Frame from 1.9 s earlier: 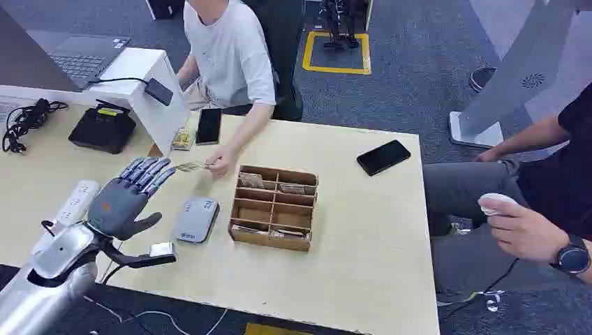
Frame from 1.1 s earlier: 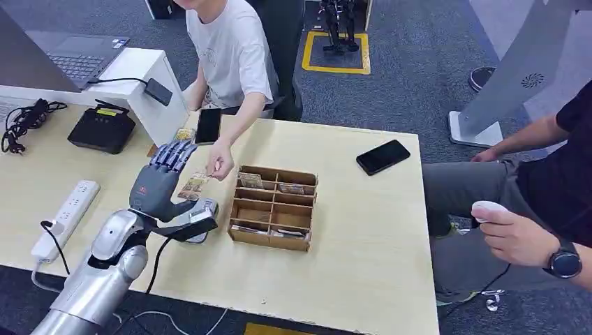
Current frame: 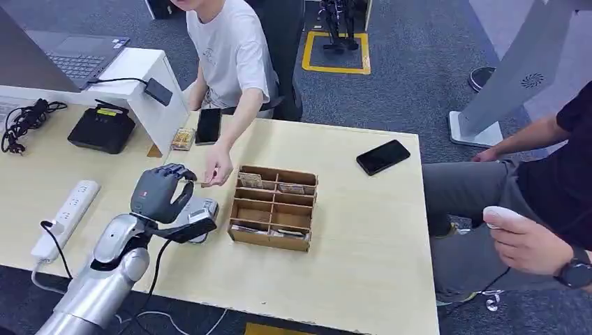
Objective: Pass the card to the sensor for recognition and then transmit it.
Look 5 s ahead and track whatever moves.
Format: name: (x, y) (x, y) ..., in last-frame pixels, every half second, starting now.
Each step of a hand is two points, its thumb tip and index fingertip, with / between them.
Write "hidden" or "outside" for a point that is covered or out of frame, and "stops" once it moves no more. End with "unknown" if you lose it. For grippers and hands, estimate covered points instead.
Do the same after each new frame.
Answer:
gold trading card: (193, 183) (188, 181) (200, 188) (198, 194) (186, 200) (182, 199) (169, 197) (160, 198) (173, 199) (178, 197) (182, 203)
orange trading card: (183, 139) (183, 139) (206, 140) (212, 144) (211, 155) stops
white VR controller: (505, 224) (512, 223) (485, 237) (471, 245) (462, 259) (462, 272) (462, 276) (473, 260) (479, 251) (481, 240) (478, 231)
robot hand: (191, 184)/(195, 179) (189, 184)/(191, 177) (193, 189)/(197, 180) (191, 194)/(195, 185) (184, 200)/(189, 191) (179, 199)/(183, 190) (167, 198)/(170, 189) (159, 200)/(160, 190) (170, 200)/(168, 192) (175, 198)/(169, 191) (180, 205)/(173, 196)
left hand of person in white shirt: (205, 180)/(203, 186) (182, 135)/(179, 144) (203, 130)/(204, 135) (217, 142)/(221, 147) (212, 156)/(217, 166) (238, 171)/(244, 181) (243, 174)/(249, 184) stops
left hand of person in black shirt: (485, 217)/(491, 232) (509, 207)/(487, 219) (482, 223)/(463, 238) (465, 231)/(449, 246) (455, 244)/(441, 262) (452, 257)/(440, 277) (452, 261)/(441, 280) (466, 246)/(449, 262) (473, 237)/(453, 250) (476, 226)/(456, 238) (475, 217)/(455, 227)

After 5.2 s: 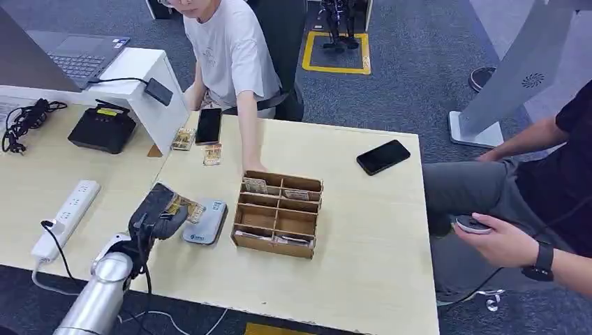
gold trading card: (185, 208) (196, 225) (195, 224) (195, 219) (195, 217) (196, 216) (197, 215) (198, 214) (209, 215) (150, 145) (117, 99)
white VR controller: (476, 230) (466, 229) (460, 233) (456, 238) (449, 240) (446, 240) (444, 242) (449, 237) (524, 201) (508, 182) (494, 177)
robot hand: (184, 210)/(178, 201) (194, 227)/(189, 217) (193, 226)/(192, 215) (190, 222)/(191, 209) (190, 221)/(191, 208) (192, 218)/(193, 205) (195, 215)/(195, 204) (197, 215)/(196, 203) (205, 216)/(204, 204) (147, 148)/(138, 137) (115, 103)/(105, 95)
left hand of person in white shirt: (244, 175)/(250, 185) (244, 175)/(250, 185) (220, 181)/(220, 192) (204, 188)/(203, 199) (204, 192)/(206, 203) (207, 191)/(212, 202) (213, 190)/(222, 198) (215, 186)/(226, 199) (215, 188)/(226, 200) (217, 170)/(222, 182) (201, 131)/(202, 139)
left hand of person in black shirt: (473, 215)/(453, 225) (462, 216)/(445, 229) (455, 221)/(440, 235) (449, 224)/(436, 239) (442, 225)/(429, 241) (438, 226)/(426, 241) (437, 228)/(425, 242) (443, 223)/(428, 237) (538, 184)/(497, 191) (499, 170)/(482, 185) (476, 167)/(470, 186)

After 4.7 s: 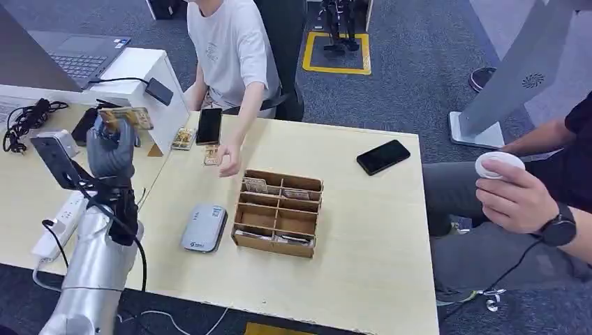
gold trading card: (126, 118) (112, 87) (138, 107) (154, 117) (168, 134) (177, 145) stops
orange trading card: (212, 155) (212, 155) (212, 155) (212, 155) (212, 155) (212, 157) (209, 161) (197, 153) (185, 145) (181, 142) (181, 142)
white VR controller: (501, 174) (489, 180) (487, 182) (510, 191) hidden hidden (572, 209) (545, 207) (518, 205) (507, 206) (505, 209)
robot hand: (123, 121)/(112, 110) (110, 92)/(100, 84) (135, 114)/(130, 103) (164, 132)/(140, 81) (177, 180)/(158, 122) (185, 230)/(171, 169) (188, 271)/(183, 214) (211, 269)/(218, 220) (233, 268)/(252, 225) (243, 266)/(266, 224) (244, 265)/(265, 221)
left hand of person in white shirt: (217, 163)/(220, 175) (191, 109)/(190, 116) (142, 105)/(142, 118) (165, 113)/(162, 119) (176, 121)/(175, 128) (190, 137)/(193, 146) (203, 158)/(211, 169) (189, 152)/(195, 162) (174, 146)/(179, 155) (170, 143)/(174, 152) (171, 144)/(173, 152)
left hand of person in black shirt: (483, 164)/(476, 182) (471, 168)/(466, 189) (466, 173)/(464, 191) (489, 181)/(488, 197) outside outside (552, 196)/(556, 214) (525, 196)/(531, 213) (499, 196)/(506, 212) (487, 197)/(495, 212) (485, 200)/(493, 215)

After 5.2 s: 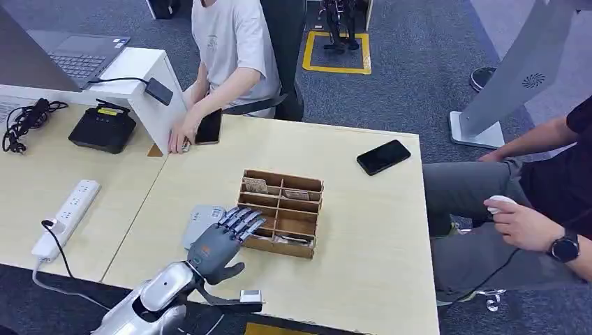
dark gold trading card: (253, 235) (253, 235) (253, 235) (253, 235) (253, 235) (253, 235) (252, 245) (230, 213) (142, 88) (123, 85) (143, 130)
wooden card organizer: (278, 214) (278, 214) (278, 214) (278, 214) (278, 214) (278, 214) (271, 222) stops
white VR controller: (505, 210) (504, 210) (508, 205) (505, 205) (503, 209) (503, 212) (566, 186) hidden hidden (516, 217) (515, 217)
robot hand: (243, 266)/(265, 220) (240, 260)/(258, 214) (240, 257)/(257, 210) (243, 262)/(261, 214) (246, 263)/(262, 215) (248, 252)/(258, 236) (248, 246)/(254, 242) (228, 214)/(234, 203) (130, 85)/(141, 75) (112, 77)/(126, 67) (140, 128)/(147, 118)
left hand of person in white shirt: (170, 144)/(172, 153) (169, 143)/(172, 153) (168, 143)/(166, 154) (171, 143)/(172, 153) (172, 143)/(173, 154) (170, 142)/(176, 153) (170, 143)/(176, 154) (172, 139)/(170, 149) (217, 131)/(216, 139) (208, 123)/(212, 130) (178, 122)/(183, 140)
left hand of person in black shirt: (485, 202)/(493, 217) (483, 204)/(492, 217) (488, 197)/(496, 212) (487, 197)/(494, 212) (486, 205)/(492, 217) (487, 207)/(491, 218) (542, 177)/(545, 192) outside outside (497, 213)/(501, 228) (495, 212)/(500, 226)

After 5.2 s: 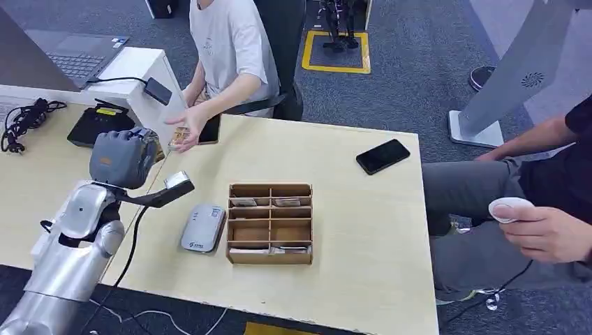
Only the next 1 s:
dark gold trading card: (152, 148) (159, 147) (166, 145)
white VR controller: (514, 217) (535, 242) (555, 267)
robot hand: (151, 148)/(155, 138) (159, 150)/(163, 136) (167, 153)/(170, 135)
left hand of person in white shirt: (166, 122)/(172, 144) (170, 132)/(171, 149) (174, 142)/(169, 153)
left hand of person in black shirt: (494, 211)/(500, 226) (516, 237)/(518, 251) (537, 264)/(536, 277)

